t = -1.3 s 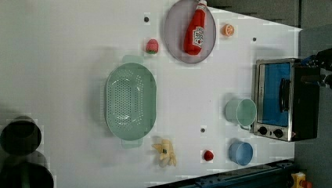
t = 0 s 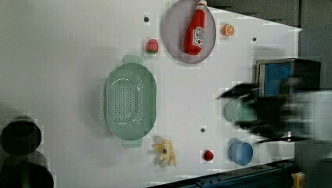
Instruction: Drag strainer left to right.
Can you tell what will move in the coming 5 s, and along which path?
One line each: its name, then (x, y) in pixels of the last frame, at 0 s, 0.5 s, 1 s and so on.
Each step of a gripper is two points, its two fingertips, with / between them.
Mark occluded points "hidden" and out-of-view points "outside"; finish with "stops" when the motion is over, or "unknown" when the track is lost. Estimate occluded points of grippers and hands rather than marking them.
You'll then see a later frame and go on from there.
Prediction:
green oval strainer: (131, 101) (131, 101) (131, 101) (139, 101) (147, 100) (174, 99) (195, 97) (214, 96) (220, 97) stops
black robot gripper: (216, 99)/(233, 123) (146, 112)/(158, 139) (132, 94)/(138, 121) (142, 92)/(147, 118) (152, 90)/(155, 115) (176, 89)/(176, 112) (196, 89)/(197, 111) (215, 88)/(216, 109) (222, 89)/(224, 109) (230, 91)/(236, 112) (269, 89)/(280, 110)

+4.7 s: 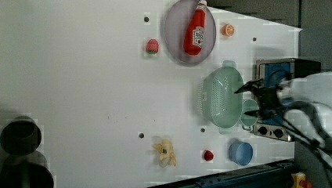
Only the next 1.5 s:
black robot gripper: (234, 92)/(244, 113) (296, 85)/(309, 108) outside (320, 93)/(330, 115)

